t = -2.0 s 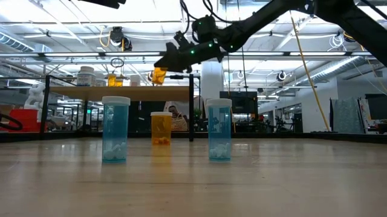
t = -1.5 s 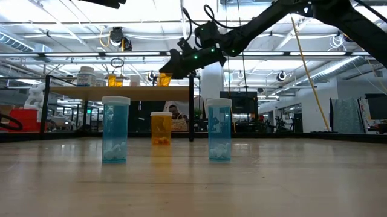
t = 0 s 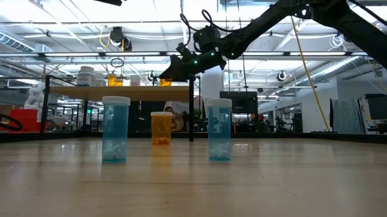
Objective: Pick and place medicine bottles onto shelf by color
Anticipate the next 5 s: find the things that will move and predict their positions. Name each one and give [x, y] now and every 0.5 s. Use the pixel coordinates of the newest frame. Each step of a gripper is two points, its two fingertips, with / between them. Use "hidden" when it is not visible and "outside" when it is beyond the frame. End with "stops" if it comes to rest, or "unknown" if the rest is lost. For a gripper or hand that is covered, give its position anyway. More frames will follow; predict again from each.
robot's left gripper: [123, 4]/outside [123, 4]/outside [123, 4]/outside [123, 4]/outside [123, 4]/outside [124, 4]/outside [125, 1]/outside [127, 5]/outside [132, 0]/outside [144, 17]/[152, 14] [145, 35]/[154, 33]
robot's right gripper: [162, 77]/[168, 79] [161, 77]/[168, 80] [166, 57]/[172, 63] [174, 69]/[178, 72] [178, 73]/[179, 74] [175, 82]/[176, 82] [171, 86]/[171, 86] [168, 72]/[168, 72] [184, 46]/[184, 46] [210, 41]/[210, 41] [226, 56]/[226, 56]

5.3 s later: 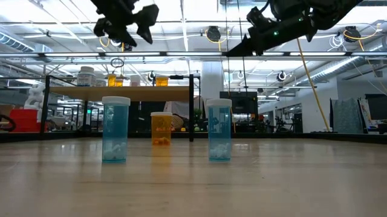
robot's left gripper: [139, 44]/[153, 41] [130, 61]/[146, 59] [133, 71]/[148, 70] [131, 77]/[146, 76] [132, 80]/[147, 79] [130, 81]/[143, 82] [134, 81]/[144, 81] [130, 82]/[141, 83] [131, 82]/[144, 82] [133, 81]/[149, 80] [132, 86]/[145, 87]

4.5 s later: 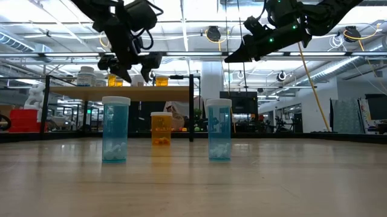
robot's left gripper: [133, 81]/[149, 80] [132, 86]/[145, 87] [134, 86]/[143, 87] [134, 80]/[142, 81] [128, 82]/[136, 83] [127, 82]/[136, 83] [127, 82]/[135, 83] [127, 84]/[135, 85] [127, 86]/[136, 87] [126, 85]/[140, 85] [127, 63]/[141, 61]

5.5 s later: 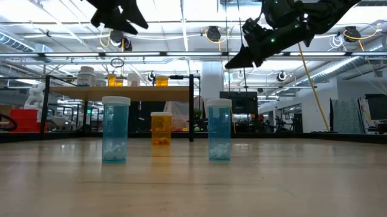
orange pill bottle with white cap: [161, 128] [161, 128] [161, 128] [161, 128] [161, 128] [162, 127] [163, 126] [164, 124] [165, 122] [174, 102] [178, 71]
robot's left gripper: [137, 35]/[148, 30] [165, 26]/[171, 17] [159, 89]/[168, 88] [155, 107]/[166, 110] [154, 112]/[170, 114] [153, 118]/[169, 120] [160, 120]/[171, 122] [161, 117]/[172, 119] [162, 115]/[174, 115] [171, 99]/[182, 97] [176, 70]/[187, 67]
robot's right gripper: [225, 65]/[226, 65] [233, 65]/[232, 67] [237, 62]/[237, 63] [244, 77]/[244, 79] stops

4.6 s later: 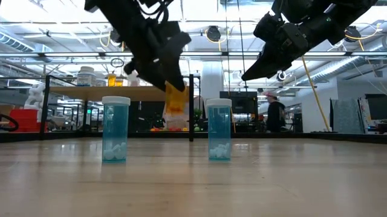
orange pill bottle with white cap: [176, 98] [180, 64] [178, 51] [162, 63] [155, 73] [155, 77] stops
robot's left gripper: [173, 94]/[184, 92] [176, 63]/[187, 59] [178, 44]/[189, 41] [157, 57]/[168, 57] [150, 71]/[162, 71] [150, 74]/[163, 75] [150, 75]/[162, 76] [149, 76]/[163, 77] [151, 68]/[166, 69] [160, 29]/[173, 27] outside
robot's right gripper: [244, 77]/[243, 78] [243, 76]/[242, 77] [242, 75]/[241, 76] [243, 76]/[243, 77] [243, 76]/[243, 77] [244, 77]/[243, 78] [244, 77]/[243, 78] [244, 77]/[243, 78] [244, 77]/[244, 79] [246, 80]/[246, 81] [242, 58]/[241, 61]

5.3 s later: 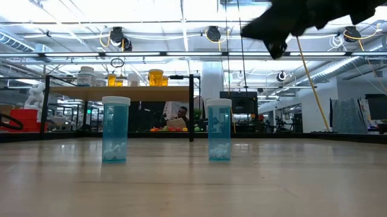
blue pill bottle with white cap: [220, 130] [220, 130] [220, 130] [220, 130] [220, 130] [220, 130] [220, 130] [220, 130] [216, 105] [206, 57] [198, 19]
robot's left gripper: outside outside [178, 3]/outside [157, 18]/[154, 7] [148, 38]/[145, 31] [148, 38]/[144, 30] [150, 34]/[146, 25] [150, 34]/[146, 25] [150, 33]/[146, 25] [147, 48]/[144, 44] [157, 59]/[156, 58]
robot's right gripper: [243, 35]/[242, 39] [240, 37]/[239, 42] outside/[234, 11] outside [221, 63]/[222, 80] [215, 78]/[211, 90] [212, 95]/[208, 104] [214, 103]/[210, 110] [216, 98]/[213, 103] [206, 25]/[206, 35] [196, 13]/[198, 19]

